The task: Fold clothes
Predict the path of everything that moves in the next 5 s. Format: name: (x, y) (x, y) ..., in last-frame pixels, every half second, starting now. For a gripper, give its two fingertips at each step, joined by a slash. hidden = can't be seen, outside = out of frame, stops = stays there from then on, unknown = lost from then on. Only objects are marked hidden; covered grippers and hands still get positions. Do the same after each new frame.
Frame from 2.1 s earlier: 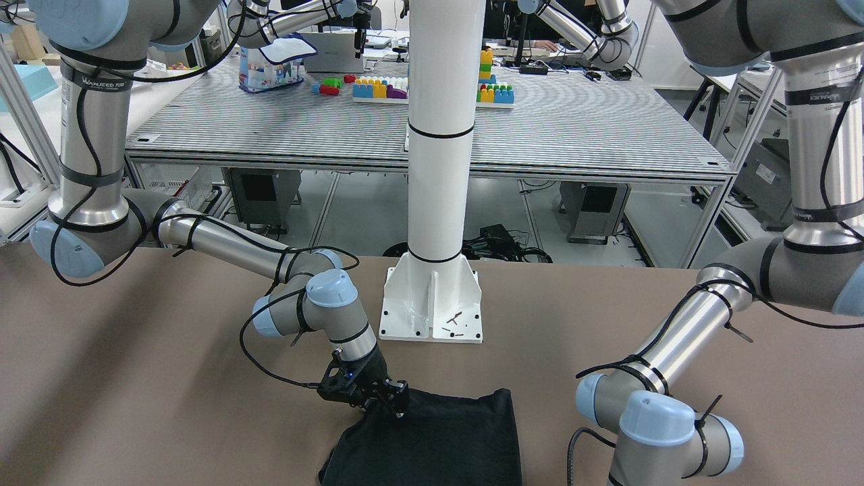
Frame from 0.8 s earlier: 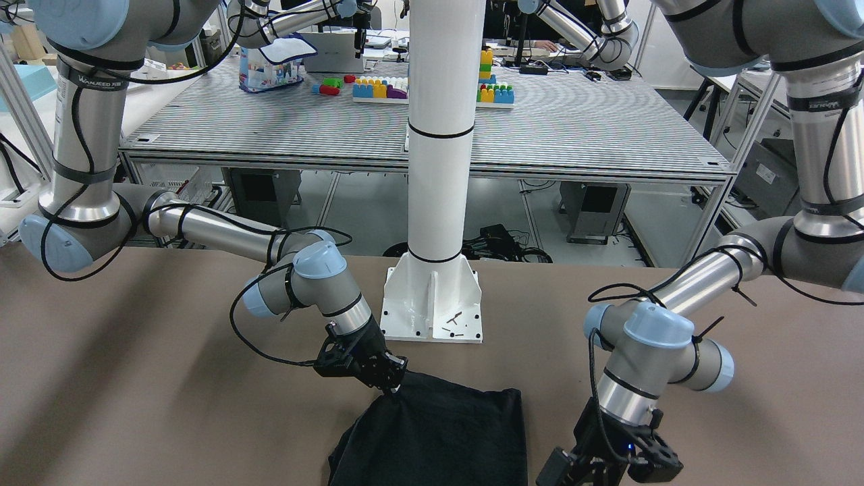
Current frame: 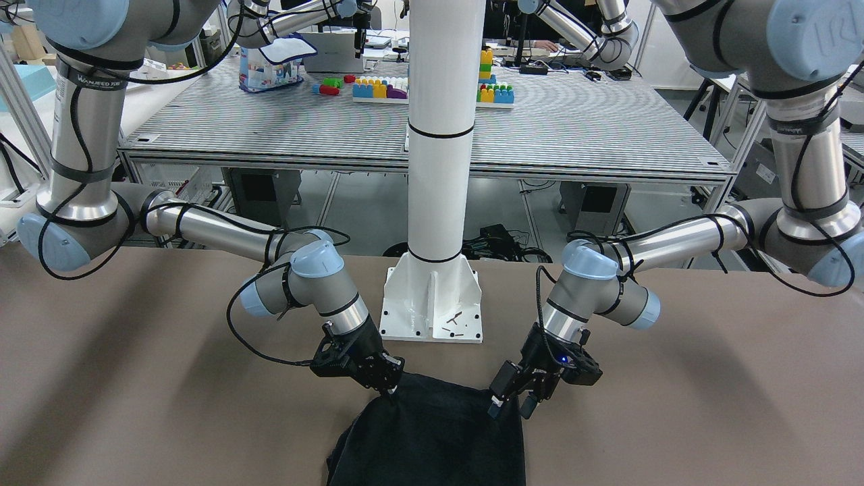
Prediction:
black garment: (433, 436) (433, 436) (433, 436) (433, 436) (432, 431) (430, 420) (427, 409) (426, 410) (423, 416) (414, 441) (407, 454)
left gripper: (386, 396)/(391, 393) (386, 396)/(391, 393) (386, 396)/(391, 393) (386, 396)/(391, 393) (388, 385)/(394, 382) (393, 362)/(398, 359) (398, 338)/(403, 336) (393, 342)/(398, 340) (385, 360)/(390, 357) (370, 411)/(375, 408) (361, 438)/(366, 436)
right gripper: (491, 414)/(524, 417) (492, 404)/(523, 409) (493, 394)/(523, 401) (495, 388)/(521, 397) (498, 379)/(518, 388) (501, 359)/(514, 364) (504, 338)/(511, 341) (507, 344)/(512, 347) (509, 366)/(514, 369) (506, 436)/(512, 439) (504, 472)/(511, 474)

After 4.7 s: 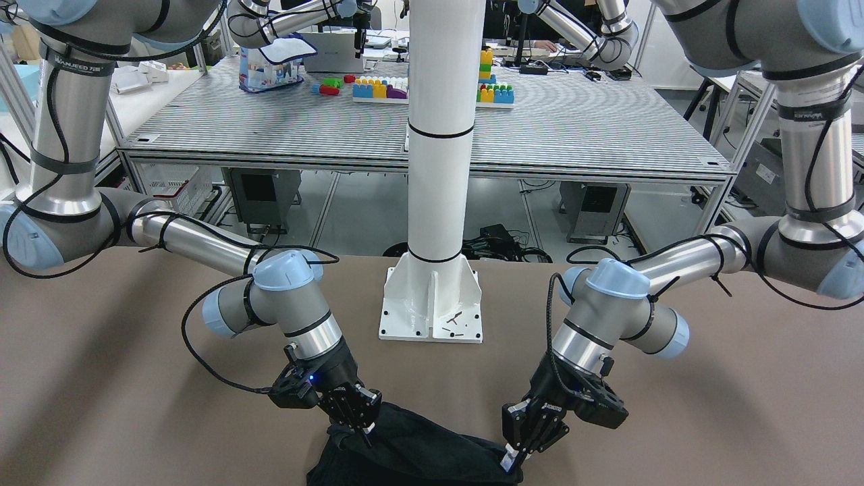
left gripper: (363, 435)/(369, 432) (358, 441)/(364, 439) (354, 448)/(359, 445) (348, 455)/(361, 451) (341, 461)/(371, 455) (342, 468)/(381, 461) (350, 476)/(390, 469) (358, 483)/(398, 478) outside outside outside
right gripper: (505, 468)/(512, 471) (503, 475)/(510, 477) (502, 482)/(509, 483) (499, 485)/(514, 485) (495, 485)/(530, 485) (508, 485)/(553, 485) (539, 485)/(584, 485) (569, 485)/(615, 485) outside outside outside

